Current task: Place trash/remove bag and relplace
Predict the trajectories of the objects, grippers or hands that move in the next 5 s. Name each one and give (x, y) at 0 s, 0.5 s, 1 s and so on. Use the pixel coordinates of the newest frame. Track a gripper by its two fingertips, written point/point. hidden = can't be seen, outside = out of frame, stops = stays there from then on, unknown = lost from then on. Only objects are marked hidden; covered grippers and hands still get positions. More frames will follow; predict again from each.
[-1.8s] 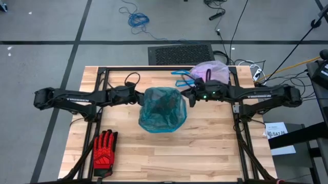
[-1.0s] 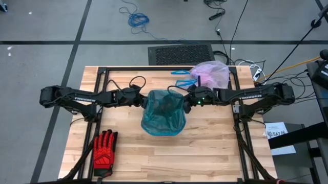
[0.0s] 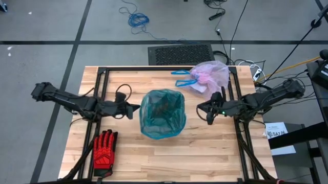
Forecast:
robot's left gripper: (141, 106)/(141, 106) (143, 106)/(143, 106) (138, 106)/(138, 106) (147, 115)/(147, 115) (152, 118)/(152, 118) (152, 118)/(152, 118) (152, 116)/(152, 116) stops
robot's right gripper: (197, 105)/(197, 105) (193, 106)/(193, 106) (191, 108)/(191, 108) (181, 112)/(181, 112) (180, 116)/(180, 116) (193, 108)/(193, 108) (191, 124)/(191, 124) (185, 122)/(185, 122) (188, 130)/(188, 130) (197, 100)/(197, 100) (181, 109)/(181, 109)

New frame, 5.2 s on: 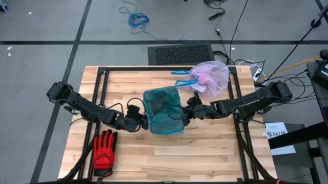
robot's left gripper: (150, 115)/(150, 115) (146, 113)/(146, 113) (140, 100)/(140, 100) (146, 102)/(146, 102) (149, 106)/(149, 106) (145, 105)/(145, 105) (147, 113)/(147, 113) (151, 118)/(151, 118) (147, 120)/(147, 120) (150, 124)/(150, 124) (150, 125)/(150, 125)
robot's right gripper: (179, 111)/(179, 111) (185, 106)/(185, 106) (182, 94)/(182, 94) (174, 101)/(174, 101) (177, 104)/(177, 104) (188, 100)/(188, 100) (184, 114)/(184, 114) (178, 121)/(178, 121) (184, 122)/(184, 122) (186, 126)/(186, 126) (185, 134)/(185, 134)

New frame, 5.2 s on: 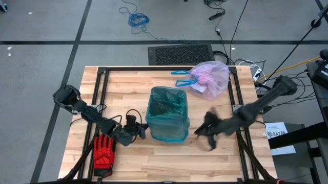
robot's left gripper: (150, 125)/(150, 125) (150, 123)/(150, 123) (149, 122)/(149, 122) (146, 121)/(146, 121) (146, 118)/(146, 118) (144, 115)/(144, 115) (141, 109)/(141, 109) (147, 113)/(147, 113) (140, 109)/(140, 109) (132, 105)/(132, 105) (139, 110)/(139, 110)
robot's right gripper: (193, 133)/(193, 133) (176, 96)/(176, 96) (167, 107)/(167, 107) (164, 109)/(164, 109) (157, 105)/(157, 105) (161, 110)/(161, 110) (164, 113)/(164, 113) (162, 115)/(162, 115) stops

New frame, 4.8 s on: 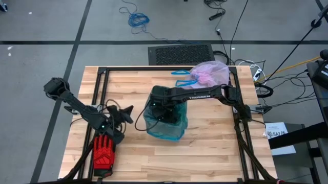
teal trash bag: (166, 113) (167, 114) (171, 114) (173, 114) (173, 113) (173, 113) stops
small black trash bin: (166, 110) (167, 111) (171, 111) (173, 111) (173, 111) (173, 111) stops
robot's left gripper: (133, 106)/(133, 106) (144, 109)/(144, 109) (153, 110)/(153, 110) (155, 110)/(155, 110) (150, 106)/(150, 106) (149, 103)/(149, 103) (157, 106)/(157, 106) stops
robot's right gripper: (162, 117)/(162, 117) (162, 116)/(162, 116) (166, 117)/(166, 117) (170, 120)/(170, 120) (169, 119)/(169, 119) (168, 119)/(168, 119) (167, 119)/(167, 119) (168, 116)/(168, 116) (170, 114)/(170, 114) (168, 112)/(168, 112) (166, 107)/(166, 107)

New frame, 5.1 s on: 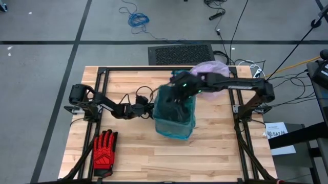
robot's left gripper: (157, 104)/(157, 104) (153, 101)/(153, 101) (148, 92)/(148, 92) (156, 94)/(156, 94) (157, 98)/(157, 98) (153, 91)/(153, 91) (159, 98)/(159, 98) (161, 103)/(161, 103) stops
robot's right gripper: (166, 103)/(166, 103) (191, 86)/(191, 86) (197, 96)/(197, 96) (191, 101)/(191, 101) (187, 105)/(187, 105) (194, 96)/(194, 96) (186, 102)/(186, 102) (186, 106)/(186, 106) (191, 92)/(191, 92) (177, 102)/(177, 102) (178, 104)/(178, 104)

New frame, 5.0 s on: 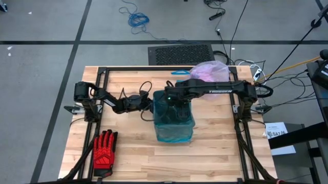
teal trash bag: (174, 116) (173, 116) (173, 115) (174, 112) (176, 110) (177, 109) stops
small black trash bin: (173, 113) (173, 113) (173, 112) (174, 110) (176, 108) (177, 107) stops
robot's left gripper: (161, 102)/(161, 102) (161, 102)/(161, 102) (160, 101)/(160, 101) (160, 101)/(160, 101) (160, 101)/(160, 101) (158, 97)/(158, 97) (157, 94)/(157, 94) (156, 93)/(156, 93) (156, 92)/(156, 92) (156, 89)/(156, 89) (152, 88)/(152, 88)
robot's right gripper: (178, 104)/(178, 104) (173, 106)/(173, 106) (171, 111)/(171, 111) (169, 111)/(169, 111) (172, 114)/(172, 114) (172, 113)/(172, 113) (172, 113)/(172, 113) (170, 110)/(170, 110) (168, 103)/(168, 103) (184, 102)/(184, 102) (198, 113)/(198, 113)

